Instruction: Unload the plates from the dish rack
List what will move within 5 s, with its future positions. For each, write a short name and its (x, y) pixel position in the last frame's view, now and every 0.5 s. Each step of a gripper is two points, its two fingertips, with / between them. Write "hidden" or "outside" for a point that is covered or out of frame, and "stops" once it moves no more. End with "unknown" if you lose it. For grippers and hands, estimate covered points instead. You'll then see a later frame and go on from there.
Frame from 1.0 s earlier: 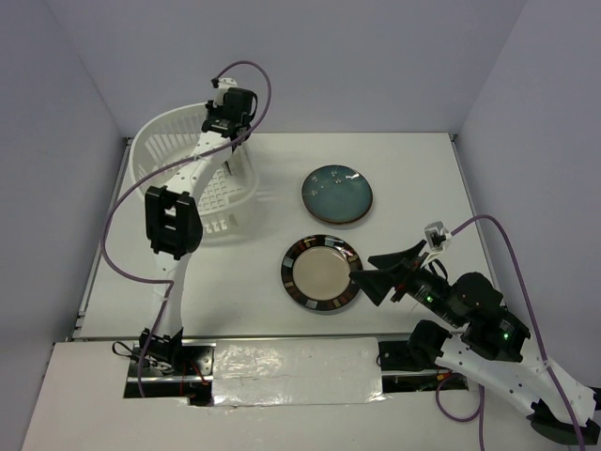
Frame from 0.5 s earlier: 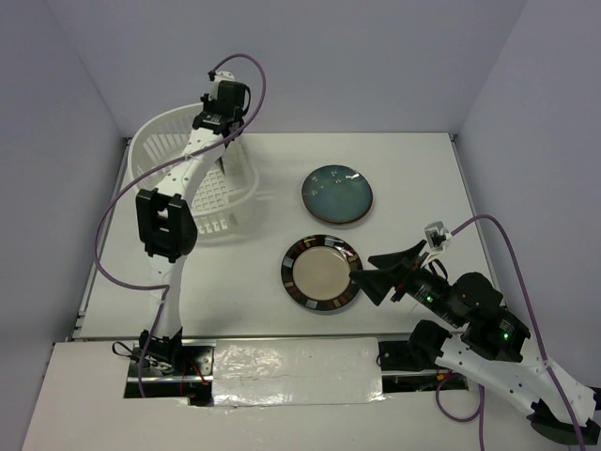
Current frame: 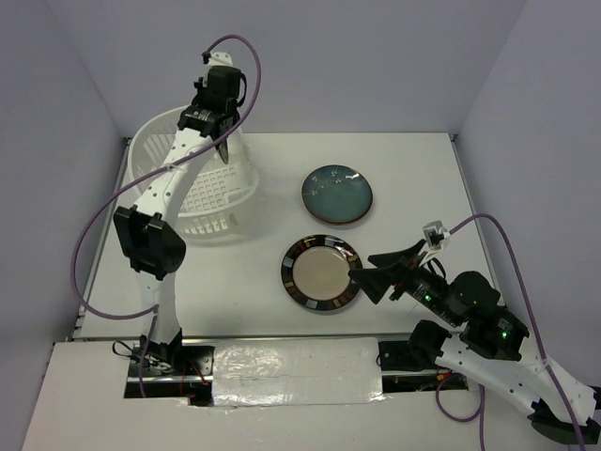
beige plate with dark patterned rim: (220, 132) (279, 161) (309, 248) (319, 255) (321, 261) (322, 266) (322, 268) stops
robot's left gripper: (203, 108)/(207, 108) (259, 141)/(263, 141) (290, 231)/(293, 231) (298, 237)/(301, 237) (301, 244)/(305, 245) (293, 247)/(307, 250) (287, 243)/(306, 248) (282, 242)/(303, 247) (284, 225)/(311, 232) (268, 227)/(304, 241) (264, 243)/(295, 264)

